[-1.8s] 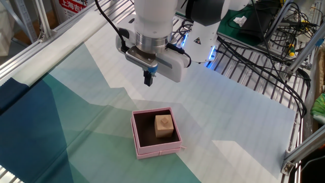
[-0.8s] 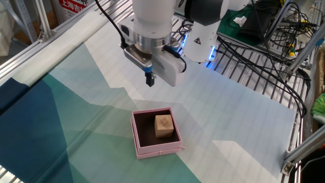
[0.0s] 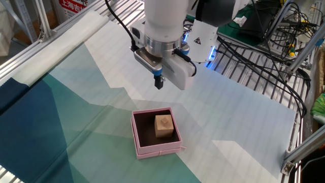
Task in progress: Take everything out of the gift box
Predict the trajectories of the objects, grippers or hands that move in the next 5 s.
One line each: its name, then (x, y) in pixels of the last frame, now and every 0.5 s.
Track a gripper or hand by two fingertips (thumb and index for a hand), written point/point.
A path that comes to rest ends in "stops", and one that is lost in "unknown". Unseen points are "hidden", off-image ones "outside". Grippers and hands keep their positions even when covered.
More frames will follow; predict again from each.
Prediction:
gripper: (159, 88)/(159, 88) (164, 89)/(164, 89) (168, 91)/(168, 91) (168, 91)/(168, 91) (168, 92)/(168, 92) (170, 96)/(170, 96) (171, 104)/(171, 104) (172, 109)/(172, 109) (171, 115)/(171, 115) (167, 118)/(167, 118) (166, 121)/(166, 121)

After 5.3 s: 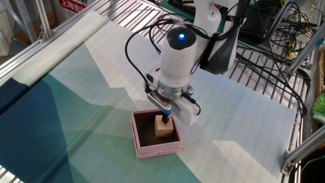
gripper: (165, 122)/(165, 122) (165, 122)/(165, 122) (165, 121)/(165, 121) (165, 121)/(165, 121) (165, 121)/(165, 121) (165, 121)/(165, 121) (156, 115)/(173, 129) stops

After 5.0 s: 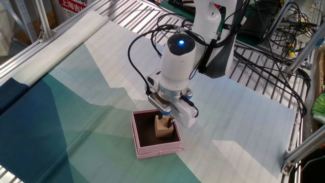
small wooden cube: (165, 121) (165, 121) (166, 120) (168, 119) (171, 118) (183, 116) (186, 117) (188, 120) (189, 123) (189, 124) (187, 125)
gripper: (157, 116)/(173, 131) (157, 116)/(173, 131) (163, 122)/(167, 125) (168, 119)/(170, 121) (171, 118)/(173, 120) (182, 116)/(185, 119) (186, 118)/(189, 120) (188, 120)/(190, 123) (188, 124)/(191, 127) stops

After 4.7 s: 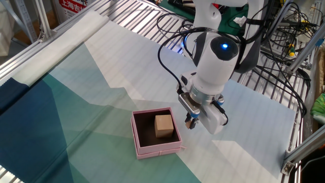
small wooden cube: (189, 124) (185, 125) (181, 126) (177, 127) (177, 127) (177, 127) (177, 127) (177, 127) (177, 127) hidden hidden
large wooden cube: (164, 126) (164, 126) (164, 126) (164, 126) (164, 126) (164, 126) (164, 126) (164, 126) (161, 124) (158, 121) (162, 125)
human hand: outside outside outside outside outside outside outside outside (176, 137)/(177, 147) (179, 130)/(180, 139) (182, 130)/(183, 140)
gripper: (189, 124)/(191, 127) (189, 124)/(191, 127) (189, 124)/(191, 127) (189, 124)/(191, 127) (184, 115)/(198, 133) (188, 109)/(202, 127) (181, 103)/(197, 121) (172, 106)/(187, 124) (166, 108)/(180, 127) (166, 110)/(179, 129) (166, 111)/(179, 129)

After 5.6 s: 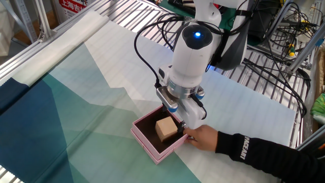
human hand: (184, 131)/(185, 140) (187, 138)/(189, 133) outside outside outside outside outside outside outside outside outside
gripper: (165, 113)/(179, 131) (165, 115)/(178, 132) (164, 115)/(177, 133) (162, 116)/(174, 134) (161, 117)/(171, 136) (160, 118)/(169, 137) (159, 120)/(168, 139) stops

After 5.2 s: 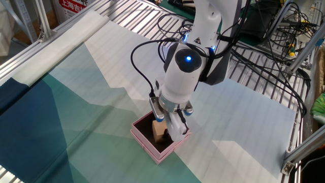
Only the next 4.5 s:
large wooden cube: (161, 130) (164, 127) (167, 123) (170, 120) (178, 117) (187, 117) (191, 120) (194, 124) (195, 124) (197, 125)
gripper: (160, 124)/(165, 137) (160, 123)/(165, 136) (163, 117)/(170, 130) (170, 111)/(178, 124) (176, 109)/(184, 122) (184, 108)/(193, 121) (187, 112)/(195, 126) (191, 116)/(199, 130) (190, 117)/(201, 130) (192, 117)/(203, 130)

